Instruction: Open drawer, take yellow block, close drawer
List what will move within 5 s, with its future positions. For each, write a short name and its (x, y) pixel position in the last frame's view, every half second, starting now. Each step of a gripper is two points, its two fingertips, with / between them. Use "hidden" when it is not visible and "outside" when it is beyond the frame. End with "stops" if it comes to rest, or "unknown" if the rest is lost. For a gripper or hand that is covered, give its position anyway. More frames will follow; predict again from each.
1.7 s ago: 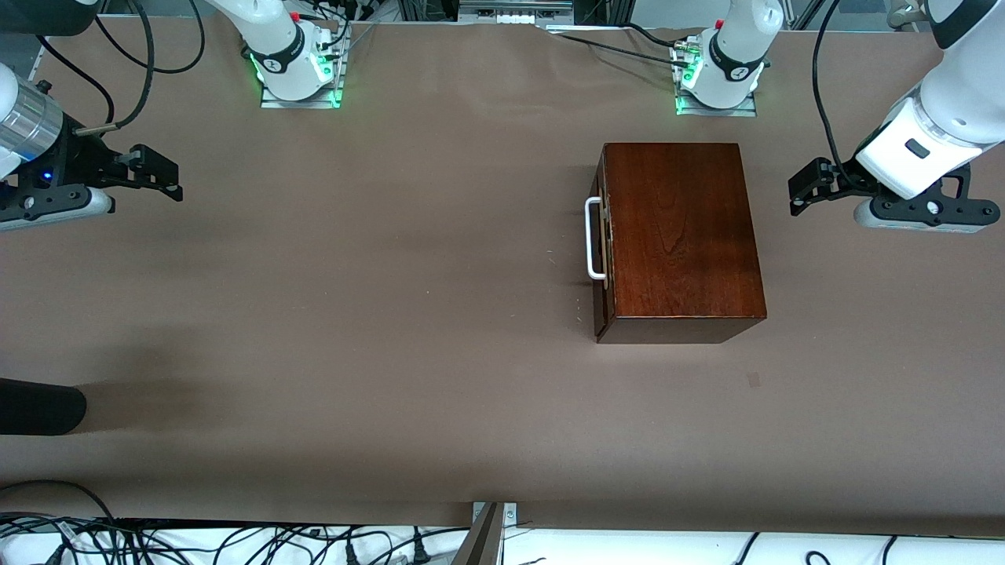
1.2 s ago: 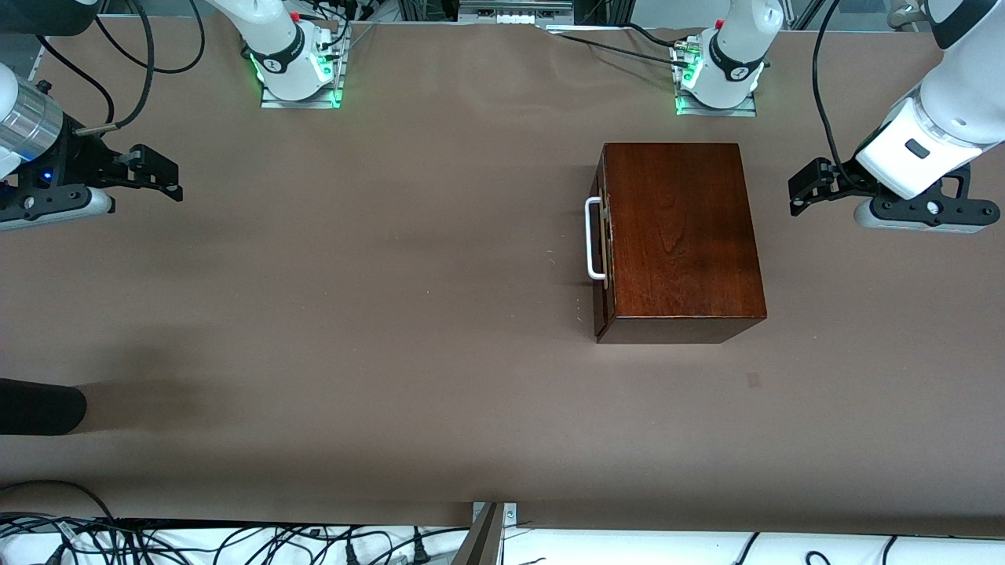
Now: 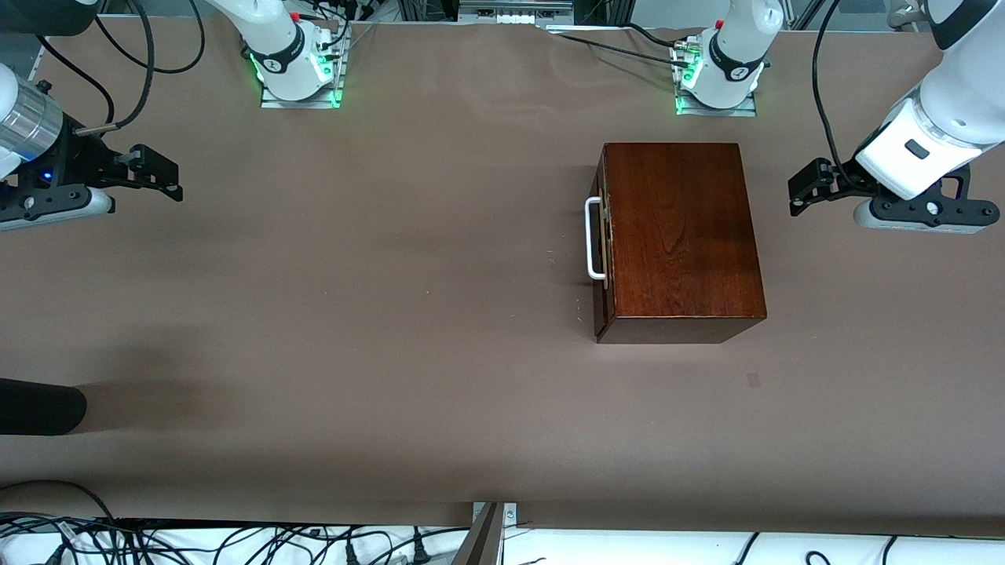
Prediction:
wooden drawer with white handle: (600, 239) (600, 239) (600, 239) (600, 239) (600, 239) (600, 239) (600, 239) (599, 239) (595, 240) (589, 240) (579, 240)
yellow block: hidden hidden hidden hidden hidden hidden hidden hidden (609, 215) (597, 213) (576, 213)
robot's left gripper: (794, 208)/(859, 212) (783, 201)/(847, 207) (714, 188)/(776, 196) (572, 200)/(626, 204) (537, 214)/(584, 217) (551, 230)/(596, 231) (551, 231)/(595, 232) (548, 233)/(591, 233) (532, 233)/(574, 234) (516, 232)/(559, 233) (490, 227)/(534, 229)

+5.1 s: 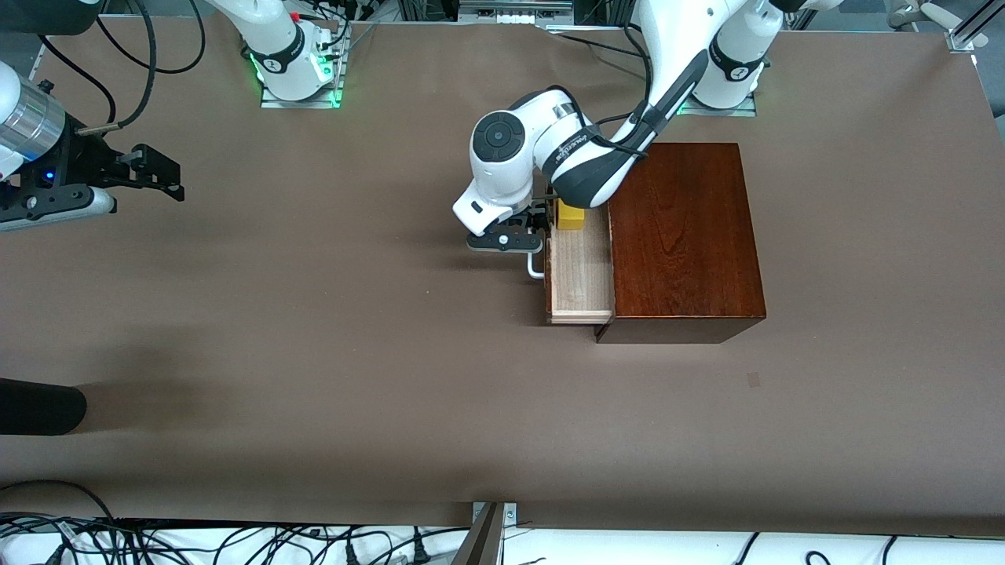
robot's left gripper: (488, 227)/(531, 229) (482, 221)/(528, 222) (564, 219)/(620, 217) (699, 237)/(762, 245) (813, 212)/(878, 219) (834, 189)/(902, 197) stops
robot's right gripper: (118, 207)/(179, 196) (119, 208)/(181, 197) (120, 208)/(181, 198) (152, 208)/(213, 192) (217, 192)/(275, 168) (346, 169)/(391, 132) (483, 191)/(506, 148) (533, 220)/(543, 179) (566, 224)/(569, 185) (567, 228)/(566, 190) (562, 236)/(561, 199)

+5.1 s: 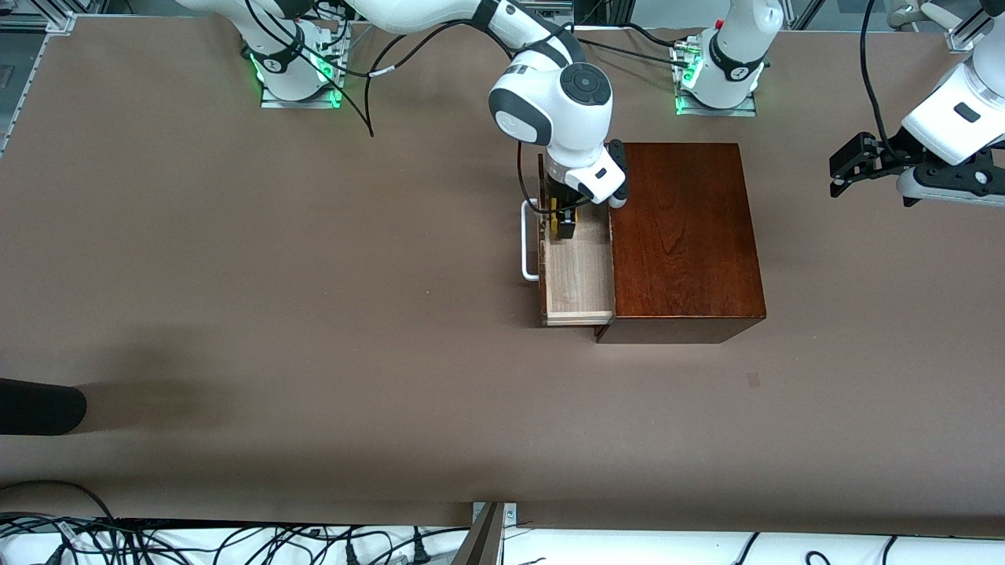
yellow block: (564, 217) (563, 216) (553, 206) (503, 218) (408, 250) (312, 278) (261, 291) (270, 285) (279, 278) stops
robot's left gripper: (835, 190)/(903, 198) (835, 190)/(903, 198) (835, 190)/(903, 198) (835, 190)/(903, 198) (836, 190)/(903, 198) (835, 190)/(903, 198) (834, 190)/(902, 198) (833, 189)/(901, 198) (829, 188)/(897, 197) (827, 185)/(894, 195) (730, 152)/(784, 174)
robot's right gripper: (562, 236)/(561, 202) (563, 234)/(563, 212) (565, 219)/(566, 195) (493, 234)/(507, 209) (371, 270)/(398, 244) (254, 293)/(284, 274) (238, 295)/(266, 285) (255, 286)/(280, 281) (268, 275)/(292, 272) (272, 278)/(295, 276) (264, 282)/(298, 279)

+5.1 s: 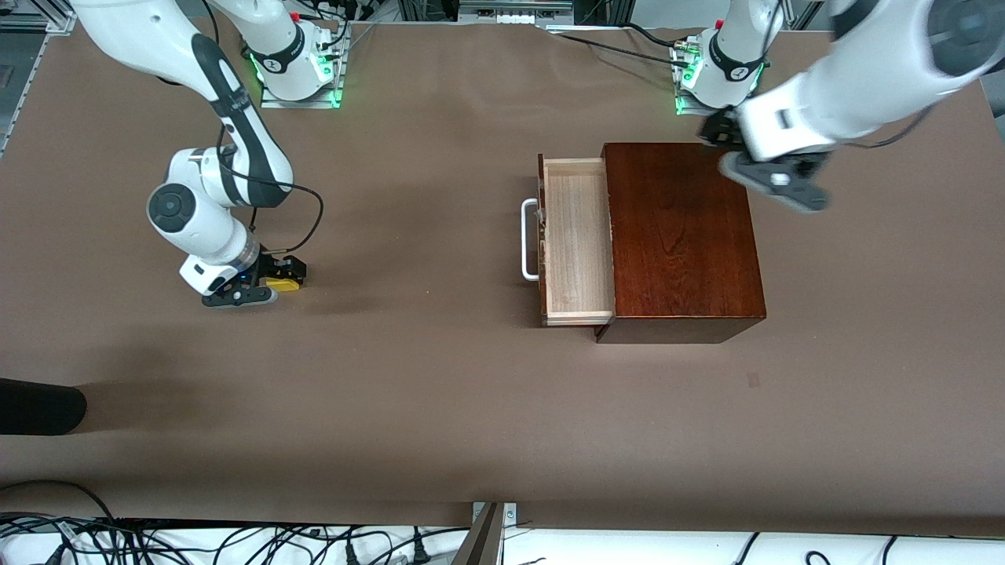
wooden drawer with white handle: (573, 240) (573, 240) (573, 240) (573, 240) (573, 240) (584, 240) (595, 240) stops
robot's left gripper: (702, 147)/(753, 175) (610, 146)/(627, 200) (526, 189)/(516, 238) (505, 192)/(488, 233) (529, 217)/(515, 257) (553, 216)/(541, 259) (587, 219)/(578, 264) (607, 224)/(599, 269) stops
robot's right gripper: (258, 285)/(297, 281) (224, 276)/(271, 270) (164, 244)/(221, 235) (130, 201)/(192, 191) (128, 206)/(190, 193) (120, 209)/(184, 196) (112, 208)/(177, 195) stops

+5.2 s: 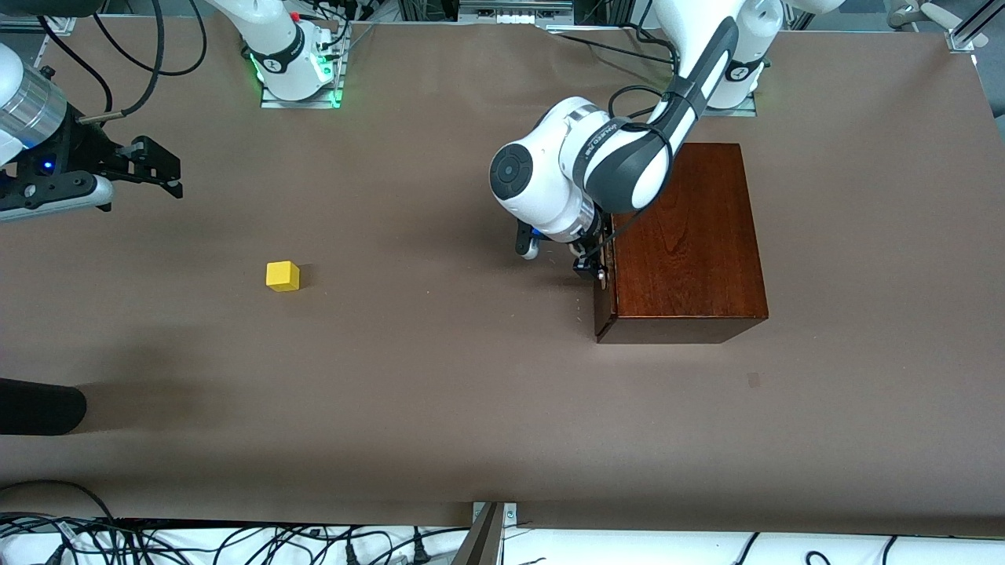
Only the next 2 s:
robot's left gripper: (610, 224)/(605, 269) (608, 223)/(607, 268) (587, 206)/(595, 253) (675, 228)/(707, 276) (768, 230)/(829, 257)

